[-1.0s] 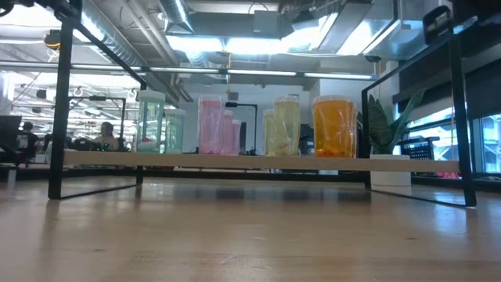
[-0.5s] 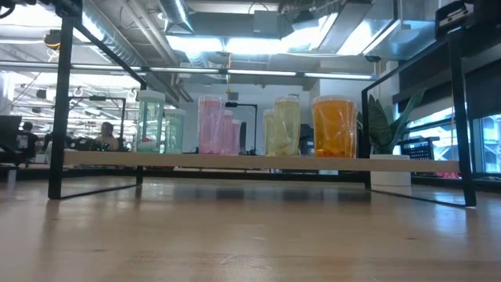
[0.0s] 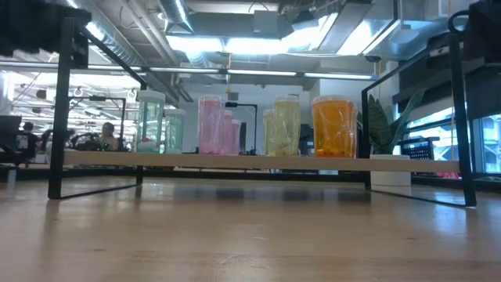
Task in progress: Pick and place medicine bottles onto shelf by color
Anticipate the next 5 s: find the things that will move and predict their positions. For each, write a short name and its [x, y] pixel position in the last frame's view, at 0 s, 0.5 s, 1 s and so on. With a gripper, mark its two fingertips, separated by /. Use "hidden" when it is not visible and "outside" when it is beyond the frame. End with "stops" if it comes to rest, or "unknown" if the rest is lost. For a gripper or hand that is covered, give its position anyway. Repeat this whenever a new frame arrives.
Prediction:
robot's left gripper: [85, 12]/[85, 12] [85, 26]/[85, 26] stops
robot's right gripper: outside [455, 10]/[454, 10] [437, 36]/[436, 36] stops

